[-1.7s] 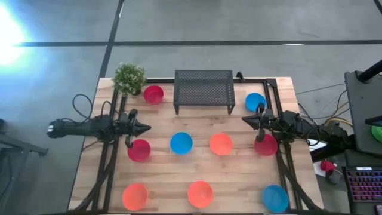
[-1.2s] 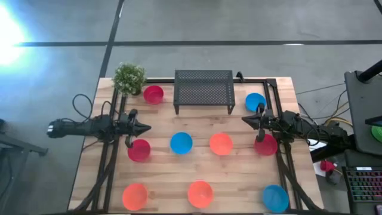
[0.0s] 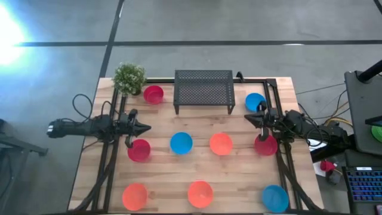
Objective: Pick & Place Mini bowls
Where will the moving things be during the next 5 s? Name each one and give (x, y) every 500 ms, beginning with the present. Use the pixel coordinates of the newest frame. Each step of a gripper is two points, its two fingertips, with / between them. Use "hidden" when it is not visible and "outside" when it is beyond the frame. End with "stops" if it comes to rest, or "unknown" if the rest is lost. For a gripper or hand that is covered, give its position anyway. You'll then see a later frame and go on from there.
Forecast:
robot's left gripper: (152, 129)/(152, 129) (152, 129)/(152, 129) (151, 127)/(151, 127) (148, 121)/(148, 121) (151, 117)/(151, 117) (155, 114)/(155, 114) stops
robot's right gripper: (244, 116)/(244, 116) (249, 111)/(249, 111) (256, 100)/(256, 100) (254, 95)/(254, 95) (252, 96)/(252, 95) (257, 100)/(257, 100) (256, 103)/(256, 103) (256, 102)/(256, 102) (254, 104)/(254, 104) stops

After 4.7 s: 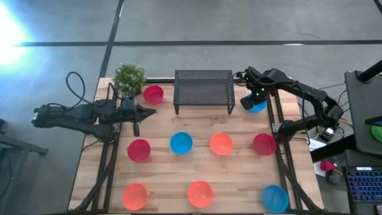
blue mini bowl: (255, 103) (255, 103) (255, 103) (255, 103) (255, 103) (255, 103) (255, 103) (255, 103) (258, 104) (261, 103) (260, 95)
robot's right gripper: (253, 104)/(253, 104) (252, 105)/(254, 103) (249, 107)/(252, 105) (248, 110)/(251, 108) (248, 110)/(251, 107) (244, 111)/(248, 109) (247, 109)/(251, 107) (246, 109)/(251, 107) (249, 112)/(252, 111) (250, 109)/(250, 109) (252, 98)/(252, 98)

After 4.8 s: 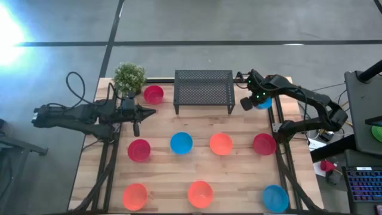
blue mini bowl: (261, 99) (258, 88) (245, 86) (231, 83) (220, 82) (222, 83) stops
robot's right gripper: (252, 103)/(252, 103) (249, 92)/(249, 92) (239, 84)/(239, 84) (224, 87)/(224, 87) (218, 92)/(218, 92) (220, 93)/(220, 93) (221, 94)/(221, 94) (222, 94)/(222, 94) (222, 94)/(222, 94) (221, 96)/(222, 92) (220, 95)/(221, 90)

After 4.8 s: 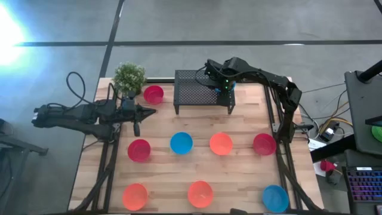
dark pink mini bowl: (139, 150) (139, 150) (139, 150) (139, 150) (139, 150) (139, 150) (139, 150) (139, 151) (139, 152) (149, 148) (156, 137)
robot's left gripper: (156, 111)/(156, 111) (156, 111)/(156, 111) (156, 109)/(156, 109) (152, 118)/(152, 118) (145, 134)/(145, 134) (145, 134)/(146, 138) (142, 137)/(143, 141) (141, 139)/(142, 143) (142, 141)/(143, 144) (147, 143)/(147, 143) (154, 130)/(154, 130)
robot's right gripper: (221, 97)/(222, 91) (220, 90)/(221, 85) (223, 86)/(225, 81) (225, 90)/(227, 84) (228, 93)/(229, 88) stops

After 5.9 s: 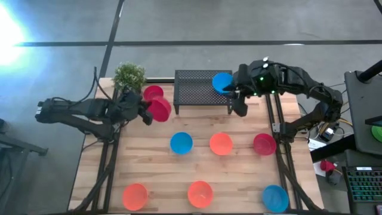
dark pink mini bowl: (159, 109) (160, 93) (164, 87) (168, 87) (170, 87) (172, 86) (174, 86) (175, 86) (177, 86) (184, 85) (194, 81)
robot's left gripper: (152, 102)/(152, 102) (150, 87)/(150, 87) (155, 82)/(155, 82) (157, 82)/(157, 82) (159, 82)/(159, 82) (163, 85)/(163, 85) (163, 85)/(164, 85) (163, 85)/(166, 87) (164, 86)/(168, 89) (165, 88)/(170, 91) (164, 89)/(169, 93)
robot's right gripper: (221, 95)/(222, 91) (199, 94)/(200, 92) (190, 96)/(191, 91) (180, 95)/(182, 87) (180, 89)/(182, 82) (182, 84)/(184, 79) (184, 80)/(184, 79) (184, 80)/(184, 80) (185, 78)/(185, 78) (192, 72)/(193, 72) (200, 73)/(200, 73)

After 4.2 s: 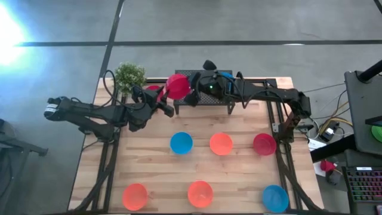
dark pink mini bowl: (178, 87) (188, 83) (197, 80) (202, 78) (207, 78) (201, 82) stops
robot's right gripper: (187, 76)/(187, 76) (194, 71)/(194, 71) (204, 73)/(204, 73) (208, 72)/(208, 72) (213, 72)/(214, 72) (205, 75)/(205, 75) stops

